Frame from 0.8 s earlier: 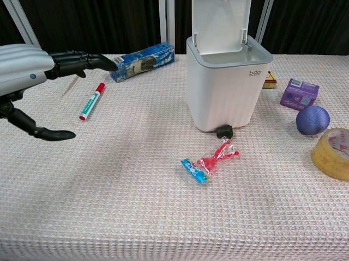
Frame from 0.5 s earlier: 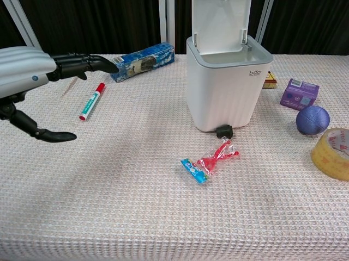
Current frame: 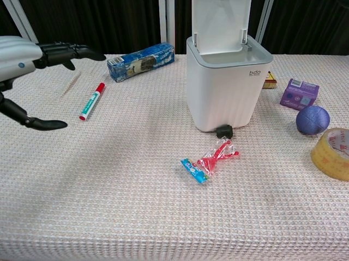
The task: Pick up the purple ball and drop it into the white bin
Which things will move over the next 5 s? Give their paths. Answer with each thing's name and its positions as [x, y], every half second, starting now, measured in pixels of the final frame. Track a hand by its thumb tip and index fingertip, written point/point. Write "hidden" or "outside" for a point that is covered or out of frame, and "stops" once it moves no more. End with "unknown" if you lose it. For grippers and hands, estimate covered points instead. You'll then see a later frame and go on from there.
purple ball: [313, 120] [313, 120] [313, 120] [313, 120] [313, 120] [313, 120] [313, 120] [312, 122] [311, 117] [312, 77] [289, 36]
left robot hand: [67, 125]/[106, 58] [15, 69]/[28, 4] outside outside outside outside outside outside outside outside outside
right robot hand: outside outside [345, 126]/[311, 90] [346, 123]/[307, 88] [335, 125]/[298, 89] [328, 123]/[294, 98] [325, 122]/[297, 106] [323, 121]/[298, 110] [322, 120]/[301, 105] [324, 81]/[305, 61] [303, 39]/[284, 20]

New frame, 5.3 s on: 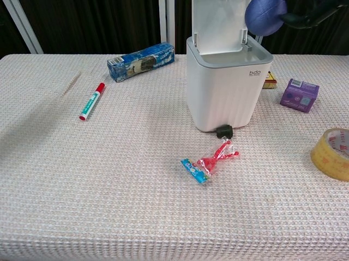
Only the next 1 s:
right robot hand: [280, 17]/[261, 0] [259, 39]/[259, 2] outside

